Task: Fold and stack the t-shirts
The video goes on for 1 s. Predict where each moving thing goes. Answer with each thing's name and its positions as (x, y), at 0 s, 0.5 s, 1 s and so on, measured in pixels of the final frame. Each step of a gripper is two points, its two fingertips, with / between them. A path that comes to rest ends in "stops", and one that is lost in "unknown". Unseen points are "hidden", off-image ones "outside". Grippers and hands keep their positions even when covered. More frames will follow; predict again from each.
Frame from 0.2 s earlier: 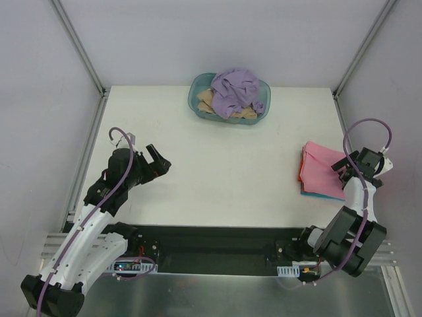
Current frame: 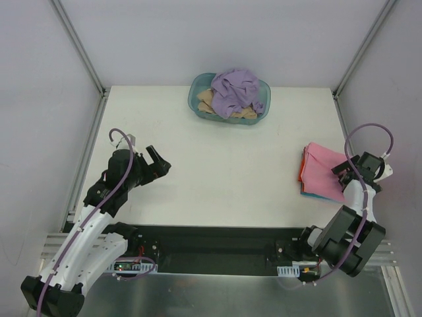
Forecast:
robot's left gripper: (149, 172)/(169, 164) (147, 174)/(168, 165) (143, 179)/(164, 168)
robot's right gripper: (339, 173)/(352, 192) (298, 137)/(320, 145) (278, 160)/(298, 166)

